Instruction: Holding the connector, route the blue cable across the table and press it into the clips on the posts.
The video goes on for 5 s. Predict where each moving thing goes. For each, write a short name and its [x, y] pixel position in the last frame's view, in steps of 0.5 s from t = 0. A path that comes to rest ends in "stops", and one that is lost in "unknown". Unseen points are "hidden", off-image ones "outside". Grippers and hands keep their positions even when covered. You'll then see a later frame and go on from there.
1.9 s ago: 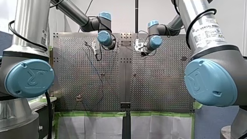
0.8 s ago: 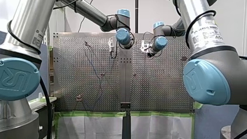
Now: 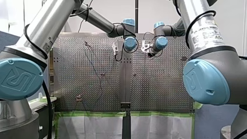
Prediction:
robot's left gripper: [129, 47] [128, 44] [126, 44] [127, 44] [128, 45] [127, 50] [127, 47] [128, 56] [129, 73] [130, 77] [131, 77]
robot's right gripper: [149, 55] [149, 55] [152, 54] [153, 53] [153, 53] [152, 55] [153, 61] [152, 62] [151, 66] [152, 70] [154, 76]

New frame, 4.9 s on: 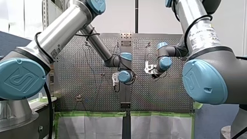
robot's left gripper: [131, 76] [129, 75] [128, 72] [125, 72] [126, 73] [131, 68] [142, 71] [145, 77] [148, 78] [148, 71] [146, 69]
robot's right gripper: [154, 76] [155, 74] [157, 73] [160, 70] stops

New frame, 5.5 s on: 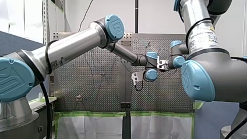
robot's left gripper: [146, 74] [146, 74] [145, 73] [145, 64] [146, 59] [146, 53] [146, 50] [143, 48] [141, 47] [141, 48] [143, 49]
robot's right gripper: [160, 69] [160, 67] [159, 65] [158, 57] [159, 47] [159, 44] [159, 41] [159, 41] [158, 42] stops

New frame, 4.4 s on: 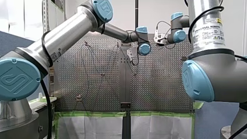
robot's left gripper: [141, 48] [143, 48] [143, 50] [146, 47] [148, 44] [145, 36] [139, 35] [139, 53] [137, 69] [131, 74] [121, 78]

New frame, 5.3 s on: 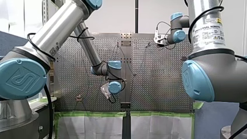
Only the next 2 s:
robot's left gripper: [119, 80] [118, 83] [115, 86] stops

